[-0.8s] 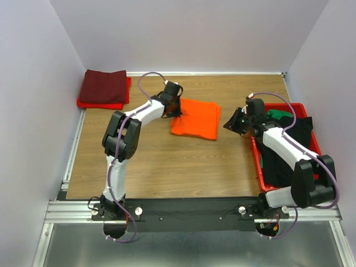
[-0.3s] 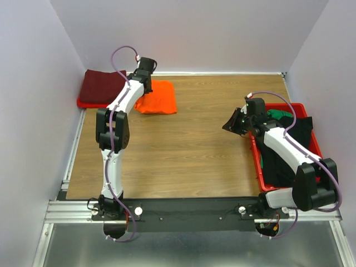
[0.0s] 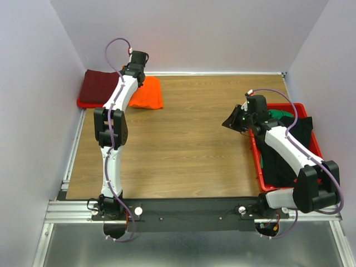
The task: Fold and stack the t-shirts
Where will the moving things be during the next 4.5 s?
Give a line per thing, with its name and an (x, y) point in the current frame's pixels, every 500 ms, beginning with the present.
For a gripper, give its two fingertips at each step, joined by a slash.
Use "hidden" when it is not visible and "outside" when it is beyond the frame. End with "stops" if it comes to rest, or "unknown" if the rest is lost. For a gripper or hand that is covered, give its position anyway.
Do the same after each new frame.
folded orange t-shirt: (143, 92) (130, 86) (122, 82) (119, 79) (116, 77) (113, 75) (111, 76) (111, 84) stops
robot's left gripper: (129, 85)/(129, 85) (117, 75)/(117, 75) (114, 70)/(114, 70) (112, 66)/(112, 66) (110, 64)/(110, 64) (105, 63)/(105, 63) (95, 64)/(100, 65) (85, 68)/(101, 67) (109, 71)/(126, 67) (158, 95)/(177, 95)
robot's right gripper: (223, 124)/(225, 125) (222, 125)/(224, 126) (220, 125)/(222, 126) (218, 123)/(220, 124) (215, 122)/(217, 123) (212, 123)/(214, 123) (210, 124)/(212, 124) (211, 124)/(213, 125) (214, 123)/(216, 124) (222, 118)/(224, 119)

